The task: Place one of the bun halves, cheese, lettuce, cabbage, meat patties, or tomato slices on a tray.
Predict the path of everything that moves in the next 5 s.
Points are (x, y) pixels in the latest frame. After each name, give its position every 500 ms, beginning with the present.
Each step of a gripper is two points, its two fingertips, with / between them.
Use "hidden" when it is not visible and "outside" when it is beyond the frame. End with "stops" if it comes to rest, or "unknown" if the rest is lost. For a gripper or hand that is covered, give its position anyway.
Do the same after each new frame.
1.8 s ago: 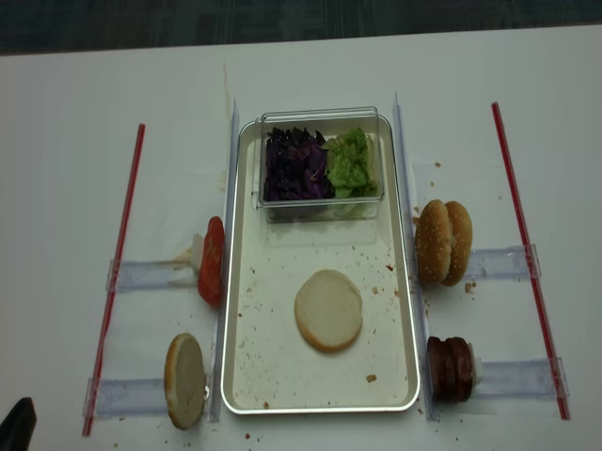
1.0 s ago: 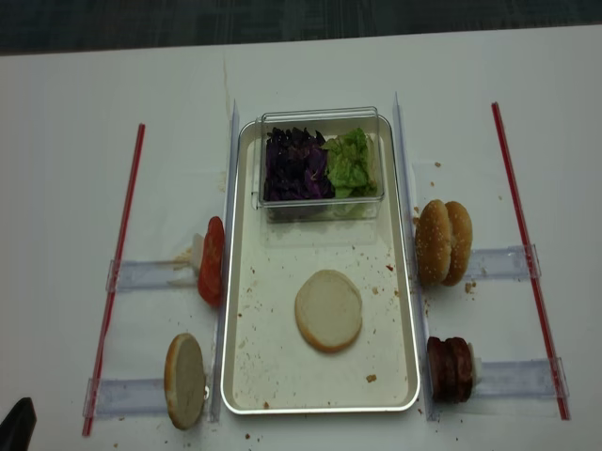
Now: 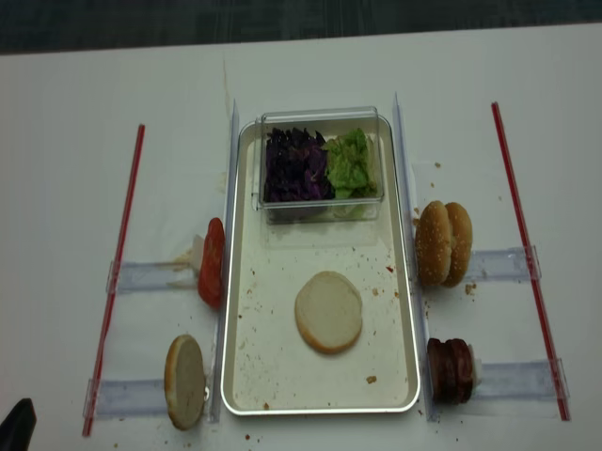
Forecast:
right gripper: outside outside (589, 404)/(600, 404) (576, 401)/(600, 401) (566, 398)/(600, 398) (545, 316)/(600, 314) (515, 231)/(573, 225) (484, 146)/(543, 137) (472, 136)/(529, 129) (393, 153)/(446, 133) (338, 153)/(383, 136)

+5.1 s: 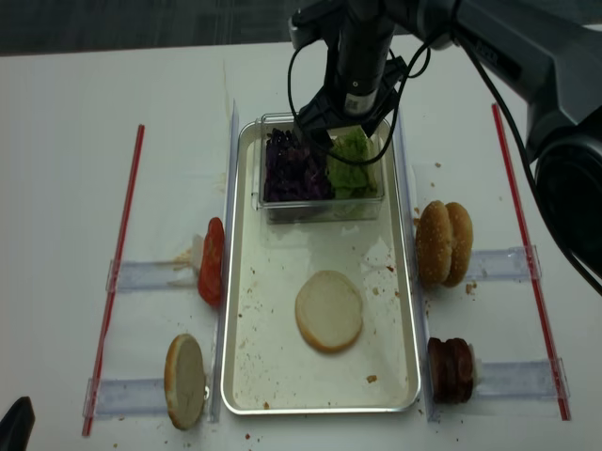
green lettuce leaf: (349, 163) (350, 168) (348, 155) (343, 128) (341, 104) (359, 134) (392, 188) (381, 234) (353, 276) (345, 292) (343, 300)
right gripper: (325, 153)/(368, 136) (339, 177)/(361, 168) (343, 166)/(354, 161) (339, 127)/(346, 124) (338, 101)/(343, 98) (354, 135)/(361, 132) (389, 191)/(396, 187) (376, 235)/(383, 231) (347, 275)/(353, 271) (337, 294)/(344, 290) (334, 306)/(340, 302)

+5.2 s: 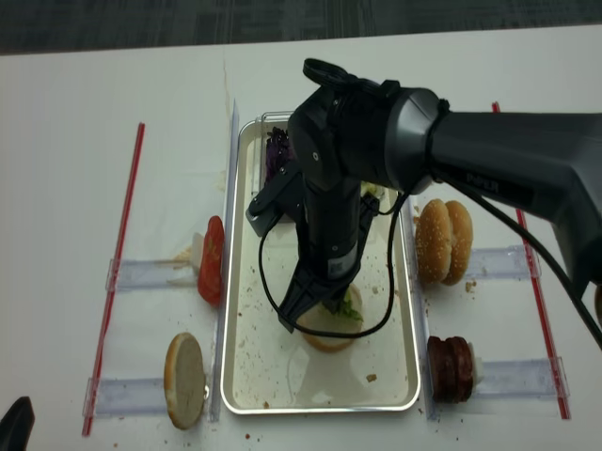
green lettuce leaf: (342, 304) (339, 307) (333, 311) stops
right gripper: (332, 312)/(339, 308) (327, 317)/(340, 305) (313, 332)/(358, 286) (314, 319)/(360, 272) (314, 296)/(362, 246) (334, 264)/(384, 215) (418, 166)/(480, 129) (510, 124)/(578, 119) (508, 146)/(575, 144) (523, 290)/(597, 292) (547, 358)/(600, 360)

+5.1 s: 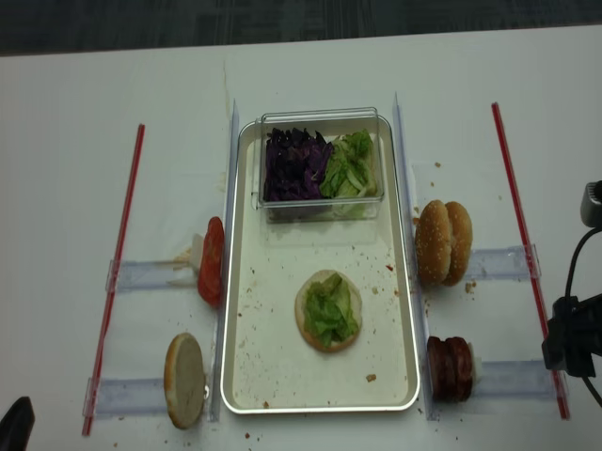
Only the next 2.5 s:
right gripper: (550, 368)/(600, 371) (576, 379)/(600, 382) (596, 387)/(600, 390) outside outside outside

